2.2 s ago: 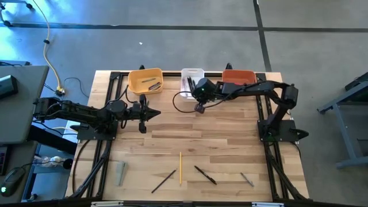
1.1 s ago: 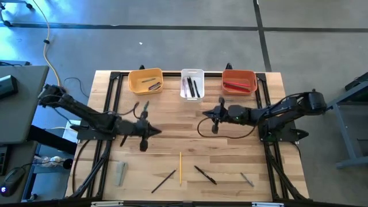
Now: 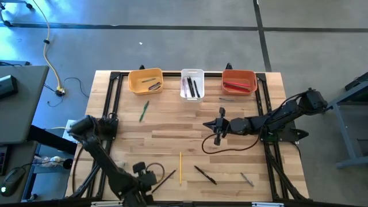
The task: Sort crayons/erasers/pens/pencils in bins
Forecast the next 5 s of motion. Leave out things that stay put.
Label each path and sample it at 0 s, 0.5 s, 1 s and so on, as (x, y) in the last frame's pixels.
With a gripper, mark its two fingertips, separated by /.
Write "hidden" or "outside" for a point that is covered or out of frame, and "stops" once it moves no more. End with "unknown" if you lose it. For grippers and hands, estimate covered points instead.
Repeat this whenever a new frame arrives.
robot's left gripper: (153, 181)/(153, 182) (156, 189)/(157, 194) (152, 187)/(153, 191) (149, 183)/(150, 188) (149, 184)/(150, 187) (150, 182)/(152, 187) (151, 183)/(152, 187) (151, 183)/(152, 186) (152, 183)/(153, 187) (152, 183)/(152, 183) (151, 179)/(151, 179)
robot's right gripper: (203, 124)/(203, 124) (204, 129)/(204, 129) (205, 131)/(205, 131) stops

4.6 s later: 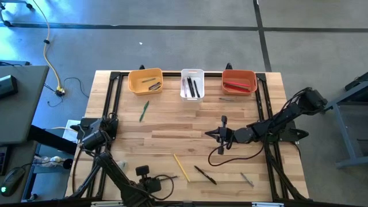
robot's left gripper: (152, 181)/(152, 181) (151, 179)/(151, 179) (153, 182)/(153, 182) (148, 189)/(148, 189) (152, 191)/(152, 192) (148, 177)/(148, 181) (146, 176)/(146, 179) (148, 177)/(148, 178) stops
robot's right gripper: (205, 134)/(205, 134) (205, 134)/(205, 134) (205, 141)/(205, 141) (205, 143)/(205, 143) (205, 143)/(205, 143) (205, 142)/(205, 142) (205, 142)/(205, 142) (194, 156)/(194, 154) (181, 179)/(180, 171) (178, 177)/(178, 172) (178, 173)/(178, 173)

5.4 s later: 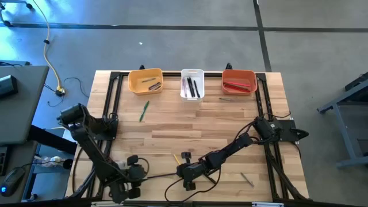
black pencil: (162, 175) (159, 172) (159, 173) (160, 174) (164, 176) (166, 170) (169, 158) (173, 143) (178, 136) stops
robot's left gripper: (147, 174)/(147, 179) (141, 171)/(141, 178) (140, 170)/(141, 177) (149, 174)/(148, 181) (151, 178)/(151, 178) (152, 172)/(152, 172) (160, 165)/(160, 165) (168, 147)/(168, 147) (175, 144)/(175, 144) stops
robot's right gripper: (178, 173)/(178, 173) (175, 172)/(175, 172) (176, 171)/(176, 171) (177, 172)/(177, 172) (177, 174)/(177, 174) (182, 176)/(181, 169) (192, 164)/(192, 163) (188, 143)/(188, 142) (184, 143)/(184, 135) (182, 136)/(183, 128) (182, 135)/(182, 129)

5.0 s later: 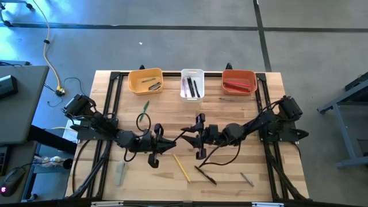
black pencil: (181, 135) (189, 123) (197, 111) (209, 92) hidden hidden hidden hidden hidden (237, 86) hidden
robot's left gripper: (176, 144)/(176, 144) (176, 144)/(176, 145) (176, 140)/(176, 146) (168, 137)/(168, 139) (165, 128)/(165, 128) (165, 117)/(165, 117) (163, 109)/(163, 109) (162, 109)/(162, 109) (162, 107)/(162, 107) stops
robot's right gripper: (182, 135)/(182, 129) (182, 133)/(182, 132) (184, 127)/(184, 127) (203, 95)/(204, 95) (226, 75)/(226, 74) (231, 76)/(232, 76) (235, 80)/(235, 80) (236, 82)/(236, 82) (236, 84)/(236, 82) (238, 75)/(239, 73) (219, 80)/(219, 80)

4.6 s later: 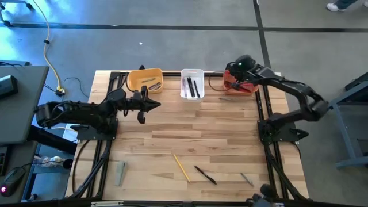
gray crayon: (227, 99) (227, 99) (227, 99) (227, 99) (227, 99) (226, 100) (225, 103) (219, 107) (203, 108) (190, 114) (184, 121)
robot's left gripper: (161, 104)/(161, 104) (160, 108)/(160, 108) (161, 115)/(161, 115) (161, 117)/(161, 117) (161, 118)/(161, 118) (161, 118)/(161, 118) (161, 118)/(161, 118) (162, 115)/(162, 115) (163, 113)/(162, 117) (169, 114)/(168, 120) (179, 114)/(177, 122)
robot's right gripper: (237, 74)/(237, 73) (217, 84)/(217, 84) (214, 107)/(214, 107) (226, 107)/(226, 107) (230, 103)/(231, 102) (228, 105)/(231, 101) (228, 108)/(229, 107) (224, 112)/(225, 111) (206, 113)/(206, 113) (194, 117)/(194, 116) (184, 124)/(184, 123)

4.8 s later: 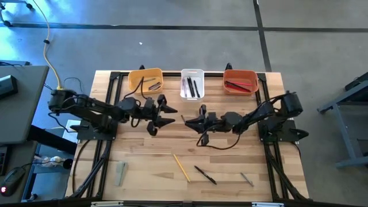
gray crayon: (184, 121) (184, 121) (184, 120) (182, 118) (177, 114) (169, 101) (160, 86) hidden hidden hidden hidden
robot's left gripper: (177, 112)/(175, 120) (179, 115)/(177, 123) (185, 115)/(183, 122) (183, 120)/(183, 120) (180, 116)/(180, 116) (172, 100)/(172, 100) (155, 79)/(155, 79) (153, 79)/(153, 79) (153, 81)/(153, 81) (152, 79)/(153, 81) (156, 76)/(156, 76)
robot's right gripper: (185, 123)/(185, 122) (184, 124)/(184, 123) (184, 124)/(184, 123) (184, 124)/(184, 122) (183, 122)/(185, 113) (194, 118)/(195, 115) (196, 119)/(196, 119) (197, 123)/(197, 123) stops

